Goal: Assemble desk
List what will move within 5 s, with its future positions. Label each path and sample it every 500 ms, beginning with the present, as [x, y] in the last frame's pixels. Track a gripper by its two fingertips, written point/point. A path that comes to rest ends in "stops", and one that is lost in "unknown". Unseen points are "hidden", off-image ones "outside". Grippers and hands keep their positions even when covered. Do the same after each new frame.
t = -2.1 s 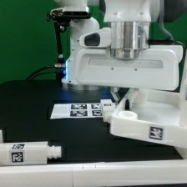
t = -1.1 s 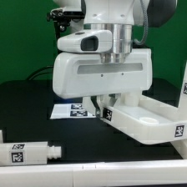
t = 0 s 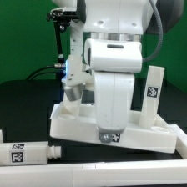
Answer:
white desk top with two attached legs: [113, 126] [121, 132] [126, 138] [125, 143] [124, 144] stops
gripper: [104, 139]/[104, 138] [107, 146]/[107, 144] [119, 154]/[119, 152] [121, 161]/[121, 160] [121, 145]/[119, 131] [114, 131]/[129, 120] [101, 82]/[128, 80] [101, 82]/[133, 81] [95, 63]/[124, 62] [95, 71]/[124, 70] [95, 90]/[121, 88]

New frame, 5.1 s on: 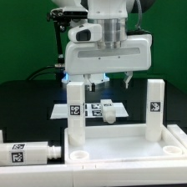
white threaded desk leg: [108, 111] [108, 110] [107, 109] [106, 109] [87, 105] [68, 111] [58, 113] [46, 116] [42, 117] stops
gripper: [95, 91]/[121, 89] [95, 106]/[120, 105] [93, 115]/[118, 114] [101, 114]/[112, 113] [89, 108]/[96, 105] [78, 113]/[77, 108] [72, 114]/[69, 109] [53, 115]/[45, 111] [56, 116]/[41, 107] [52, 109]/[48, 98] [37, 107]/[47, 97]

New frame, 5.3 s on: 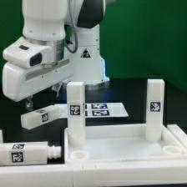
white threaded desk leg: [42, 117] [42, 117] [42, 117] [42, 117] [42, 117] [42, 117] [42, 117] [42, 117] [39, 107] [35, 97] [32, 94]
gripper: [31, 108]/[50, 98] [21, 109]/[48, 103] [19, 105]/[47, 104] [26, 111]/[47, 115] [28, 109]/[47, 113] [28, 109]/[47, 113] [26, 116]/[43, 121] [29, 118]/[39, 120] [27, 99]/[35, 99] [23, 92]/[32, 91] [21, 88]/[33, 86]

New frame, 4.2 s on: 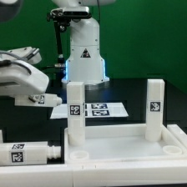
white threaded desk leg: [37, 100] [34, 96] [31, 92] [46, 86] [75, 83] [108, 90] [140, 96] [164, 103] [174, 110] [179, 112] [177, 112]
gripper: [25, 100]/[34, 100] [20, 81]/[32, 78] [13, 89]/[26, 88] [56, 63]/[73, 60] [76, 65]/[94, 64] [126, 68]/[144, 67] [152, 84]/[168, 84] [159, 87]/[175, 86] [174, 97]/outside [172, 99]/outside [169, 95]/[185, 95]

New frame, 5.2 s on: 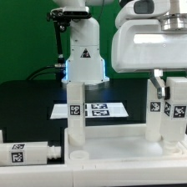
white threaded desk leg: [176, 113] [178, 117] [178, 121] [178, 121] [178, 121] [178, 121] [178, 120] [178, 121] [180, 121] stops
gripper: [169, 98]/[185, 98] [171, 102]/[185, 102] [171, 106]/outside [167, 107]/outside [152, 105]/outside [159, 108]/outside [170, 106]/outside [171, 106]/[185, 110] [166, 104]/outside [161, 105]/outside [178, 107]/outside

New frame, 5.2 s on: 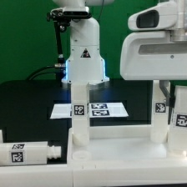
gripper: [176, 107]/outside [172, 107]/[185, 111] [175, 106]/outside [163, 107]/outside [166, 109]/outside [169, 109]/outside [172, 108]/[181, 113] [166, 106]/outside [162, 108]/outside [172, 109]/outside [177, 109]/outside

